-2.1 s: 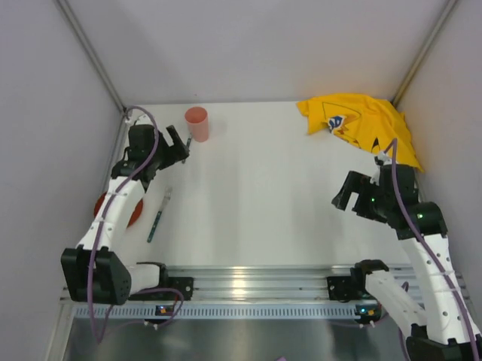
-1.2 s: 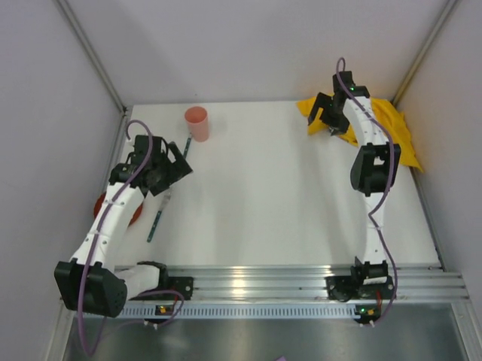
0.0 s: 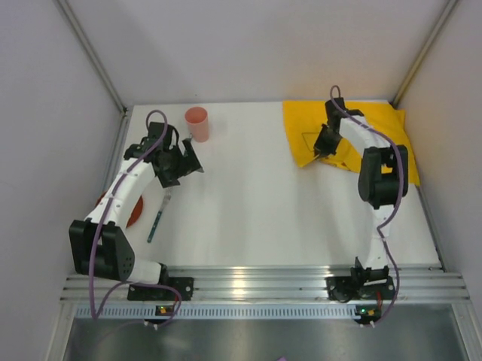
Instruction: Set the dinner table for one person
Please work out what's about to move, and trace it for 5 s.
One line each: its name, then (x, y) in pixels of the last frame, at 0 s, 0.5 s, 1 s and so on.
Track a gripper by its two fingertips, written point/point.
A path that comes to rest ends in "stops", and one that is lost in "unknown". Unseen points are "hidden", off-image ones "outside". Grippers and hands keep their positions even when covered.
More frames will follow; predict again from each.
yellow cloth placemat: (350, 137) (310, 172) (301, 179) (294, 183) (282, 191) stops
pink cup: (197, 124) (197, 124) (197, 124) (197, 124) (197, 124) (197, 124) (197, 124) (198, 124) (201, 125) (255, 142) (280, 166)
robot's left gripper: (180, 182)/(202, 171) (188, 177)/(210, 167) (246, 177)/(268, 174) (243, 191)/(265, 188) (215, 210)/(239, 207) (165, 136)/(193, 127) (168, 109)/(188, 99) (176, 119)/(193, 111) (187, 127)/(188, 126) (247, 129)/(249, 129) (268, 158)/(270, 158)
robot's right gripper: (314, 157)/(314, 157) (277, 170)/(301, 175) (316, 196)/(340, 204) (318, 191)/(342, 200) (320, 196)/(344, 204) (322, 199)/(346, 207) (324, 202)/(349, 209) (325, 205)/(350, 213) (323, 204)/(348, 211) (296, 141)/(320, 147) (280, 167)/(299, 170)

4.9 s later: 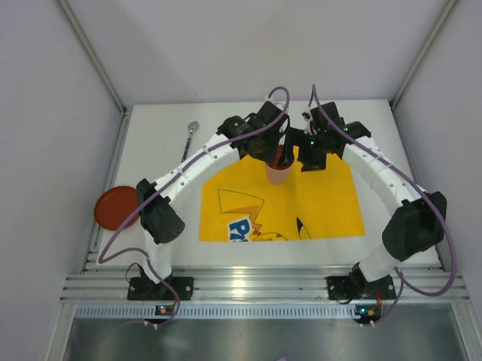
pink cup: (279, 165) (290, 172) (335, 139) (329, 152) stops
green-handled spoon: (189, 141) (189, 141) hidden (189, 141) (189, 141) (189, 141) (192, 138) (213, 137) (245, 140) (248, 136) (249, 135)
robot's left gripper: (268, 156)/(270, 156) (266, 158)/(286, 164) (215, 153)/(241, 153) (187, 148)/(210, 144) (172, 143)/(193, 139) (179, 150)/(190, 148) (187, 149)/(187, 149) (219, 142)/(219, 142) (246, 151)/(247, 151) (249, 146)/(249, 146) (251, 148)/(251, 147)
robot's right gripper: (279, 165)/(301, 169) (298, 174)/(299, 174) (343, 143)/(345, 144) (328, 153)/(340, 156) (322, 142)/(344, 148) (330, 150)/(353, 157) (327, 149)/(350, 156) (293, 129)/(311, 138) (248, 135)/(256, 146) (241, 146)/(241, 147) (242, 146)/(243, 147)

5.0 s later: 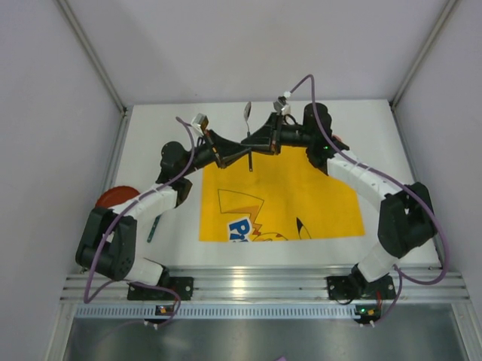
green-handled spoon: (249, 135) (252, 140) (260, 146) (287, 153) (321, 193) (322, 199) (310, 204) (310, 204) (313, 204) (318, 202) (325, 202)
robot's left gripper: (251, 148)/(251, 147) (257, 157)/(257, 156) (257, 159)/(257, 159) (230, 168)/(245, 156) (199, 193)/(219, 181) (196, 194)/(216, 183) (182, 195)/(205, 186) (179, 195)/(202, 186) (179, 195)/(202, 185) (176, 196)/(199, 187) (154, 200)/(179, 196)
robot's right gripper: (242, 146)/(243, 147) (240, 138)/(243, 146) (240, 142)/(240, 143) (280, 142)/(281, 142) (317, 194)/(319, 194) (318, 194)/(322, 194) (317, 196)/(323, 196) (308, 203)/(316, 203) (313, 210)/(314, 210) (319, 203)/(320, 203) (321, 206)/(329, 206)

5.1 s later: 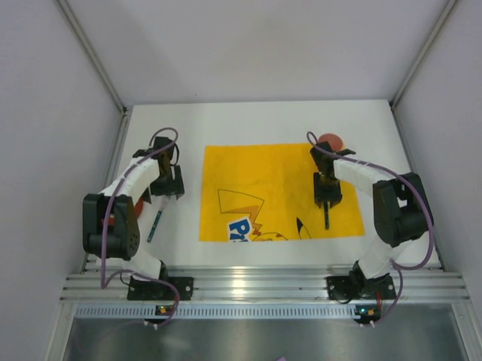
green-handled fork: (160, 214) (168, 214) (178, 205) (214, 192) (220, 198) stops
dark red plate: (118, 208) (118, 208) (118, 208) (118, 208) (118, 208) (118, 208) (118, 208) (137, 194) (182, 162) (235, 157) (279, 190)
robot's left gripper: (152, 202)/(176, 199) (165, 212)/(171, 211) (172, 201)/(173, 201) (217, 188)/(218, 188) (215, 193)/(226, 192) (138, 202)/(151, 190) (125, 235)/(132, 219) (125, 233)/(128, 226) (135, 205)/(135, 205) (230, 156)/(230, 156) (248, 191)/(257, 189)
robot's right gripper: (321, 207)/(329, 207) (322, 198)/(331, 198) (323, 197)/(331, 197) (324, 201)/(333, 201) (327, 207)/(337, 208) (318, 207)/(344, 209) (316, 205)/(343, 206) (316, 204)/(342, 205) (316, 204)/(343, 205) (319, 201)/(347, 205) (326, 214)/(354, 219)

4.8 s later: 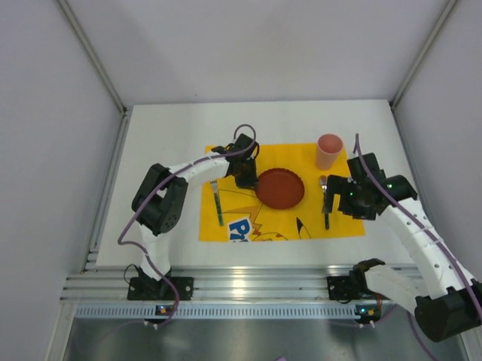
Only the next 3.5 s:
robot's left gripper: (256, 187)/(256, 187) (238, 180)/(258, 176) (175, 177)/(202, 177) (148, 191)/(173, 186) (154, 180)/(177, 176) stops
robot's right gripper: (324, 210)/(351, 215) (324, 214)/(350, 219) (317, 201)/(339, 200) (311, 189)/(331, 188) (305, 171)/(326, 172) (313, 171)/(337, 175) (328, 163)/(355, 168) (345, 160)/(371, 168)

